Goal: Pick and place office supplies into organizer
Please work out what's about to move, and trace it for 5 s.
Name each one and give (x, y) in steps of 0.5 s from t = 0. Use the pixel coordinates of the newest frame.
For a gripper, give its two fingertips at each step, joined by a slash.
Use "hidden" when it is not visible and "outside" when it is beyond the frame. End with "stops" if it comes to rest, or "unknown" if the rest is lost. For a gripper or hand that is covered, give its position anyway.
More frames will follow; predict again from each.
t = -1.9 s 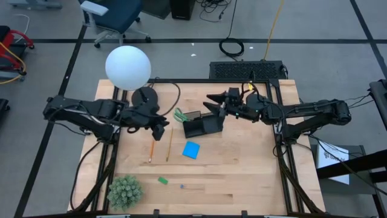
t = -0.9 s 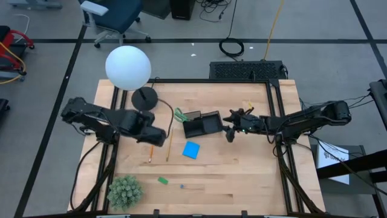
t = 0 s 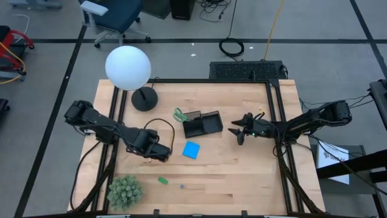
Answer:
orange pencil: (152, 145) (152, 145) (152, 145) (152, 145) (152, 145) (152, 145) (152, 145) (153, 145) (154, 145) (154, 142) (152, 137)

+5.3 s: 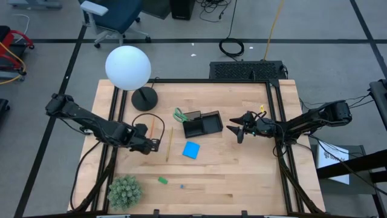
orange pencil: (151, 134) (155, 129) (160, 124) (164, 119) (168, 125) (178, 135) (184, 138) stops
yellow pencil: (170, 144) (170, 144) (170, 144) (170, 144) (170, 144) (168, 145) (166, 145) (168, 145) (172, 145) (177, 145) (181, 145)
robot's left gripper: (150, 146)/(150, 146) (155, 143)/(155, 143) (162, 136)/(162, 136) (166, 135)/(166, 135) (169, 137)/(169, 137) (169, 138)/(169, 138) (167, 140)/(167, 140) (171, 138)/(173, 139) (178, 137)/(182, 137) (179, 138)/(183, 138) (179, 136)/(183, 134)
robot's right gripper: (228, 127)/(231, 121) (228, 127)/(231, 121) (228, 126)/(231, 121) (228, 120)/(230, 120) (222, 123)/(221, 119) (208, 126)/(208, 118) (208, 128)/(209, 121) stops

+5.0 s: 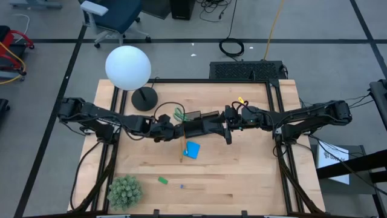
orange pencil: (185, 138) (185, 138) (185, 138) (185, 138) (184, 139) (183, 139) (183, 140) (183, 140) (177, 141) stops
yellow pencil: (181, 145) (182, 145) (182, 145) (182, 145) (175, 144) (168, 144) (162, 144) (157, 144) (154, 144) stops
robot's left gripper: (179, 136)/(183, 134) (183, 142)/(188, 140) (181, 141)/(186, 140) (183, 143)/(188, 141) (181, 142)/(186, 141) (181, 143)/(186, 141) (180, 144)/(180, 144) (177, 147)/(180, 146) (168, 151)/(171, 151) (166, 150)/(169, 151) (165, 151)/(168, 151)

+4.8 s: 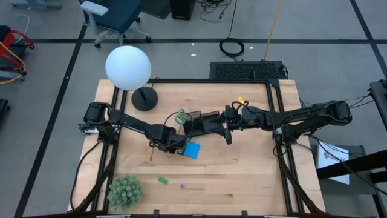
orange pencil: (175, 140) (175, 140) (174, 140) (174, 139) (172, 133) (168, 129) (163, 125) (162, 120) (161, 114) (162, 110) (171, 112)
robot's left gripper: (166, 151)/(168, 151) (167, 151)/(167, 151) (167, 150)/(167, 150) (168, 148)/(168, 148) (166, 141)/(166, 141) (171, 138)/(171, 138) (171, 136)/(171, 136) (164, 130)/(164, 130) (162, 125)/(162, 125) (160, 117)/(160, 117) (169, 122)/(169, 122)

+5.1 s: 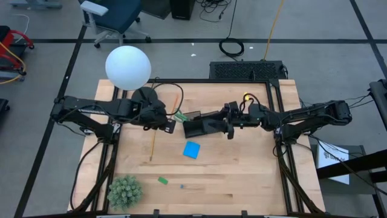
orange pencil: (172, 112) (172, 108) (178, 105) (180, 105) (184, 107) (192, 112) (202, 115) (206, 115) (207, 114) (208, 113) (210, 110)
robot's left gripper: (170, 123)/(170, 123) (170, 119)/(170, 119) (176, 118)/(176, 118) (177, 119)/(177, 119) (180, 118)/(180, 118) (191, 125)/(191, 125) (198, 127)/(198, 127) (204, 128)/(204, 128) (204, 124)/(204, 124) (203, 115)/(203, 115) (195, 102)/(194, 104)
robot's right gripper: (208, 122)/(207, 116) (208, 121)/(207, 115) (207, 123)/(206, 113) (203, 118)/(204, 107) (206, 114)/(207, 106) (200, 117)/(201, 111) (199, 119)/(201, 113) (199, 120)/(200, 114) (200, 113)/(200, 113) (202, 109)/(202, 109) (203, 105)/(204, 105)

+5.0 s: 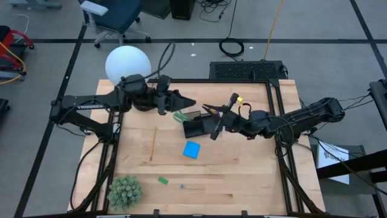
orange pencil: (210, 110) (206, 104) (197, 104) (195, 105) (193, 106) (192, 108) (190, 111) stops
robot's left gripper: (195, 102)/(194, 104) (182, 100)/(180, 105) (180, 113)/(178, 120) (179, 115)/(177, 121) (179, 113)/(177, 120) (179, 112)/(177, 119) (179, 111)/(178, 118) (173, 111)/(173, 117) (167, 109)/(168, 114) (166, 117)/(169, 120) (158, 122)/(162, 125)
robot's right gripper: (203, 105)/(204, 105) (199, 102)/(199, 102) (190, 102)/(190, 102) (186, 105)/(186, 104) (186, 103)/(186, 103) (188, 106)/(188, 106) (188, 108)/(189, 104) (191, 101)/(192, 95) (199, 98)/(200, 92) stops

